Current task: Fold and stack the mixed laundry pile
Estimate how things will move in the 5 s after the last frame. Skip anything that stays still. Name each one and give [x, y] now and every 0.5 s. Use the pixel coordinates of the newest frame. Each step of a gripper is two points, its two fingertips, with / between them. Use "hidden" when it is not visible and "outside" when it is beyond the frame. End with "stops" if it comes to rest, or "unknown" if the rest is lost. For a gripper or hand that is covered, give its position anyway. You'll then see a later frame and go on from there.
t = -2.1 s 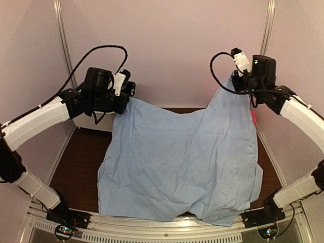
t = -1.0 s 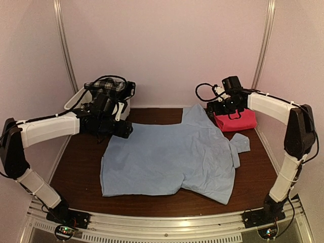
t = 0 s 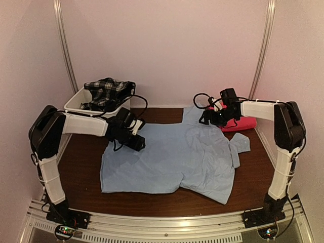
light blue shirt: [175, 155] [175, 155] [175, 155] [172, 152] [168, 148] [172, 148] [176, 148] [180, 147] [177, 149] [167, 155] [168, 152]
robot's left gripper: [135, 142]/[146, 147] [200, 168]/[201, 184] [212, 172]/[211, 194] [212, 186]/[210, 197] [209, 153]/[209, 153] [201, 135]/[201, 135] [185, 146]/[194, 157] [144, 167]/[156, 176] [132, 178]/[140, 184] [113, 164]/[125, 169] [116, 158]/[126, 168]
robot's right gripper: [200, 121]/[212, 123] [229, 125]/[241, 129] [243, 143]/[257, 149] [245, 149]/[245, 149] [245, 151]/[245, 151] [245, 141]/[245, 142] [265, 85]/[265, 85] [274, 55]/[274, 55] [233, 77]/[233, 77] [215, 96]/[215, 96] [237, 87]/[237, 87]

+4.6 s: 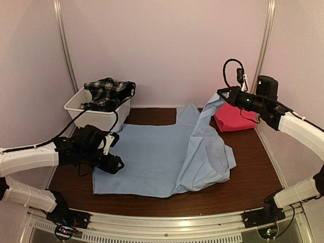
light blue shirt: [166, 155] [169, 152] [171, 149] [170, 150] [170, 151] [171, 152] [181, 154] stops
robot's left gripper: [111, 161]/[123, 166] [116, 158]/[126, 168] [106, 151]/[116, 162] [104, 148]/[115, 156] [111, 157]/[119, 164] [118, 162]/[124, 170] [125, 162]/[131, 170] [115, 163]/[121, 170] [116, 158]/[121, 165] [119, 168]/[122, 174] [121, 168]/[121, 168]
robot's right gripper: [218, 92]/[218, 92] [238, 88]/[239, 88] [244, 82]/[244, 82] [215, 84]/[215, 84] [213, 106]/[213, 106] [200, 147]/[200, 147] [219, 145]/[219, 145] [219, 145]/[219, 145] [221, 121]/[221, 121] [223, 117]/[223, 117] [224, 112]/[224, 112]

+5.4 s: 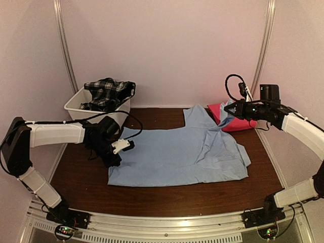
light blue shirt: [181, 153] [180, 152] [178, 151] [178, 151] [175, 150] [174, 151] [173, 151] [173, 151] [173, 151] [174, 152] [175, 154]
robot's left gripper: [119, 165]/[119, 165] [114, 162]/[114, 162] [111, 159]/[111, 159] [110, 157]/[110, 157] [107, 156]/[107, 156] [105, 153]/[109, 157] [90, 151]/[105, 151] [95, 175]/[107, 170] [98, 172]/[107, 168] [101, 171]/[101, 171] [93, 177]/[106, 172]
robot's right gripper: [225, 109]/[225, 109] [225, 88]/[225, 88] [221, 84]/[221, 84] [217, 82]/[217, 82] [217, 78]/[217, 78] [203, 97]/[211, 101] [228, 120]/[238, 127] [231, 162]/[239, 170] [229, 177]/[234, 182] [237, 173]/[238, 173] [239, 165]/[247, 172]

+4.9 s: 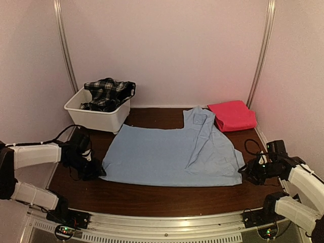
light blue shirt: [175, 154] [175, 154] [175, 154] [175, 154] [175, 154] [174, 155] [174, 156] [174, 156] [174, 162] stops
robot's left gripper: [96, 178]/[106, 174] [97, 155]/[113, 152] [105, 149]/[122, 146] [105, 148]/[122, 146] [105, 145]/[121, 144] [106, 138]/[123, 136] [118, 134]/[134, 133] [144, 129]/[158, 129] [152, 136]/[164, 136] [168, 137]/[178, 137] [177, 141]/[177, 141]
robot's right gripper: [239, 170]/[245, 177] [227, 127]/[235, 135] [210, 104]/[217, 107] [207, 112]/[216, 114] [212, 117]/[212, 117] [191, 114]/[192, 114] [171, 131]/[178, 134] [182, 123]/[188, 123] [185, 157]/[189, 157] [183, 155]/[186, 155] [189, 143]/[194, 144]

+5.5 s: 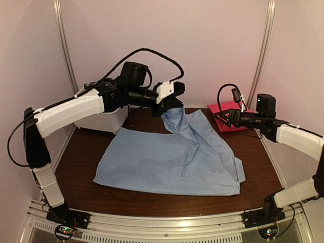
robot's left gripper: [182, 106]/[182, 106] [186, 133]/[186, 133] [189, 132]/[189, 132] [186, 137]/[186, 137] [183, 136]/[183, 136] [161, 183]/[157, 187] [153, 143]/[162, 164] [159, 151]/[169, 163] [167, 161]/[170, 165] [163, 111]/[163, 111] [170, 107]/[170, 108]
robot's right gripper: [214, 115]/[219, 115] [205, 123]/[206, 118] [194, 137]/[195, 131] [189, 147]/[191, 142] [194, 143]/[194, 143] [199, 137]/[199, 137] [200, 139]/[200, 139] [199, 137]/[199, 137] [199, 136]/[199, 136] [199, 142]/[199, 142] [199, 142]/[206, 142]

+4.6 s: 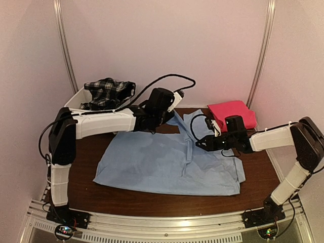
robot's left gripper: [164, 105]/[164, 105] [174, 105]/[174, 106] [176, 103]/[177, 104] [175, 103]/[176, 105] [173, 101]/[174, 103] [174, 103]/[175, 104] [175, 103]/[176, 105] [168, 106]/[168, 106] [142, 146]/[142, 146] [133, 169]/[133, 169] [117, 139]/[129, 150]
robot's right gripper: [196, 144]/[199, 144] [200, 140]/[206, 141] [193, 152]/[195, 153] [175, 144]/[178, 145] [181, 142]/[184, 143] [184, 134]/[186, 135] [174, 135]/[176, 135] [184, 127]/[186, 128] [203, 140]/[207, 141] [211, 152]/[216, 154] [207, 146]/[212, 147]

